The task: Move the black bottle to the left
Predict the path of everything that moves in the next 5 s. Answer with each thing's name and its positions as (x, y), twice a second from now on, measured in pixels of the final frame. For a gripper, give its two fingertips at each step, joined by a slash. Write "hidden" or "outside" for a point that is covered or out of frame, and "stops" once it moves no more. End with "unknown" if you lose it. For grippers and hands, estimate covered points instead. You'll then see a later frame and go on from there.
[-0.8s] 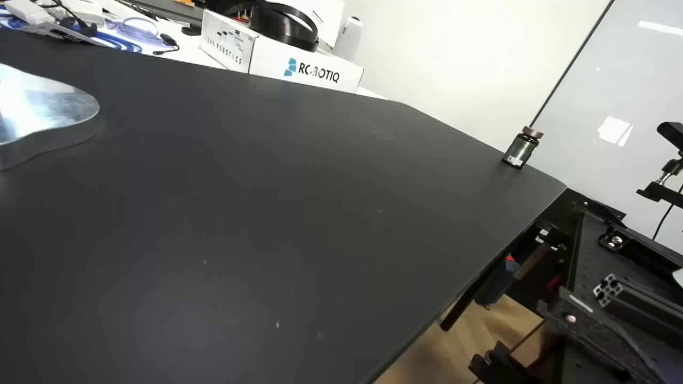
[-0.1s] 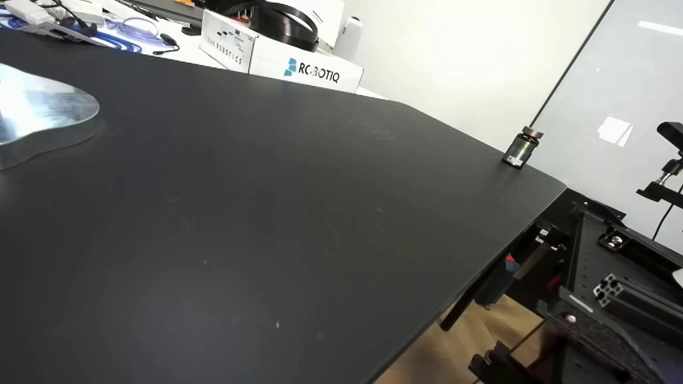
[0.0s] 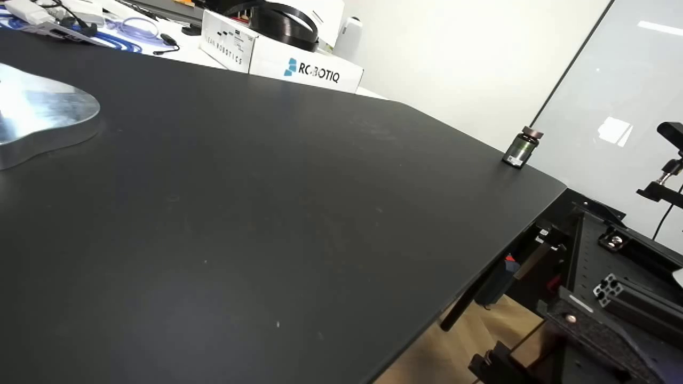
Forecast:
gripper: outside outside outside outside outside (629, 52)/(594, 33) (609, 90)/(574, 75) (580, 117)/(549, 102) (558, 113)/(530, 98) (561, 122)/(529, 109) (567, 133)/(535, 121)

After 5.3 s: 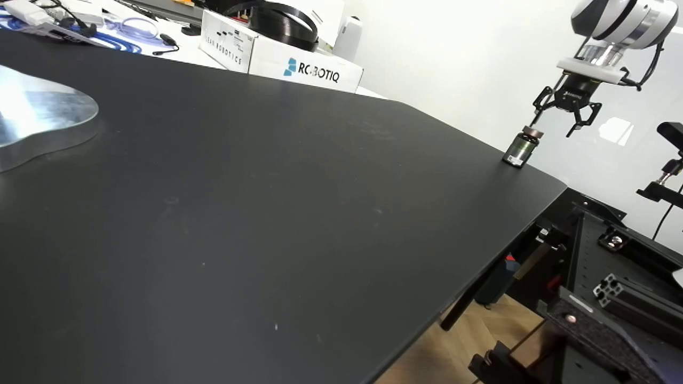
dark bottle with green label: (522, 147) (522, 147) (521, 147) (520, 146) (517, 141) (509, 102) (489, 65) (487, 73) (515, 114) (505, 126) (506, 136)
gripper: (566, 137)/(535, 125) (560, 136)/(531, 124) (553, 133)/(525, 120) (544, 136)/(516, 122) (532, 138)/(513, 129) (528, 94)/(509, 84) (512, 49)/(491, 36) (499, 47)/(472, 32) (542, 92)/(513, 81) (532, 105)/(503, 95) (534, 114)/(505, 105)

